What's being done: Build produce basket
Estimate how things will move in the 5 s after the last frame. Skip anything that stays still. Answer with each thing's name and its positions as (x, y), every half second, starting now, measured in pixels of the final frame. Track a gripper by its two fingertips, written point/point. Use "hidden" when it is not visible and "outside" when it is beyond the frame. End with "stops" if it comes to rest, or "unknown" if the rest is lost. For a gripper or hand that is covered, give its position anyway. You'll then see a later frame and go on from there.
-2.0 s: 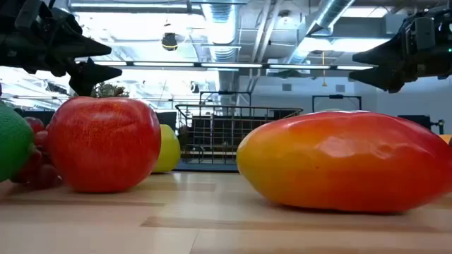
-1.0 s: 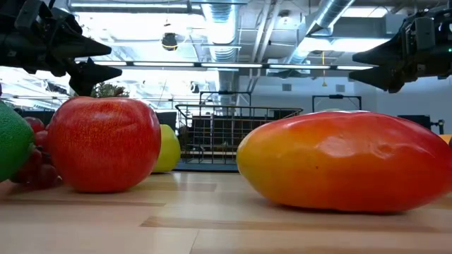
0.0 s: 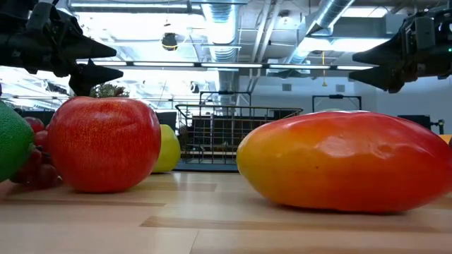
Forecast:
robot's left gripper: (123, 76)/(117, 58) (122, 49)/(109, 22) (133, 26)/outside (150, 71)/(160, 54) (146, 86)/(152, 68) (118, 67)/(131, 49) (102, 103)/(124, 96) (93, 141)/(122, 141) (106, 158)/(136, 158) (105, 159)/(127, 161) (125, 124)/(144, 120)
robot's right gripper: (355, 59)/(352, 77) (354, 53)/(352, 77) (352, 51)/(352, 79) (352, 57)/(352, 84) (363, 22)/(353, 57) (364, 62)/(376, 82) (360, 85)/(377, 100) stops

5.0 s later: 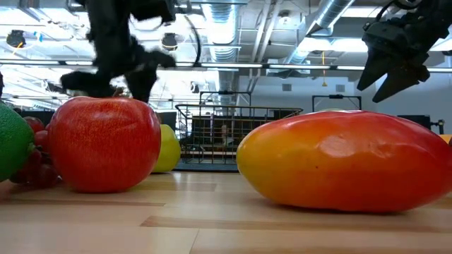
orange-yellow lemon: hidden (213, 34) (238, 71) (255, 119) (257, 138) hidden hidden hidden (239, 151) stops
robot's left gripper: (125, 124)/(144, 120) (211, 44)/(225, 32) (236, 79)/(250, 71) (250, 124)/(265, 117) (252, 146)/(268, 139) (250, 153)/(268, 146) (248, 151)/(266, 146) (245, 148)/(265, 143) (241, 148)/(263, 144) (229, 90)/(248, 87) (146, 19)/(164, 9)

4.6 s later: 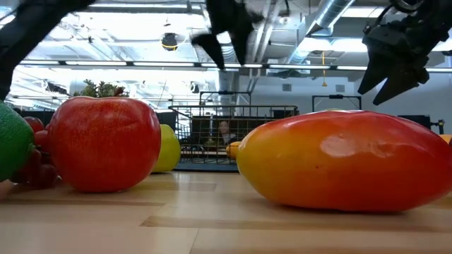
bunch of red grapes: (37, 151) (37, 151) (37, 151) (37, 151) (38, 151) (43, 149) (48, 147) (113, 121) (177, 95) (242, 68) hidden
robot's left gripper: (221, 68)/(239, 64) (124, 21)/(140, 8) (68, 103)/(80, 91) (61, 135)/(93, 125) (55, 169)/(87, 165) (66, 165)/(76, 165) (92, 146)/(93, 146) (117, 61)/(117, 61) (208, 18)/(208, 18) (254, 49)/(254, 49) (279, 96)/(279, 96)

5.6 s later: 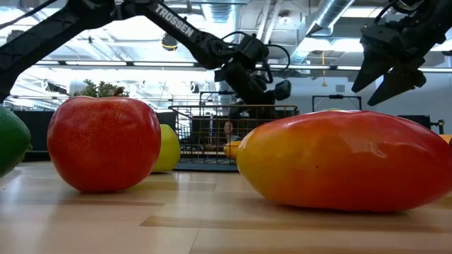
robot's left gripper: (276, 122)/(277, 122) (276, 122)/(287, 117) (270, 117)/(283, 109) (199, 65)/(209, 57) outside outside/(9, 43) outside outside outside outside outside/(2, 87)

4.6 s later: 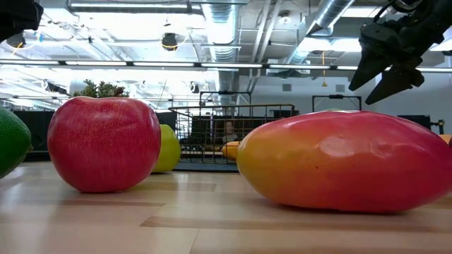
pink peach: hidden hidden hidden hidden hidden hidden hidden hidden hidden (21, 131) (95, 99)
robot's left gripper: outside outside/(6, 87) outside/(4, 87) outside/(3, 88) outside outside/(12, 124) outside/(13, 148) outside outside/(6, 149) outside/(46, 138) (83, 90)/(118, 90)

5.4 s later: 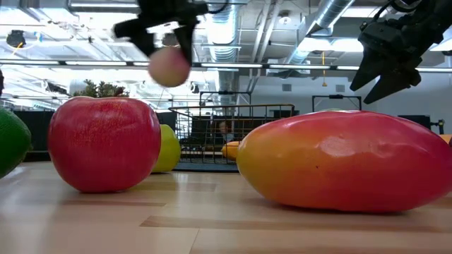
pink peach: (169, 67) (214, 81) (233, 107) (239, 129) (240, 138) (244, 143) stops
robot's left gripper: (165, 70)/(190, 67) (215, 76)/(234, 69) (228, 110)/(247, 105) (233, 132)/(253, 127) (236, 138)/(256, 134) (238, 143)/(258, 140) (237, 144)/(260, 140) (239, 144)/(263, 139) (250, 115)/(273, 108) (184, 53)/(197, 44) (157, 59)/(152, 48)

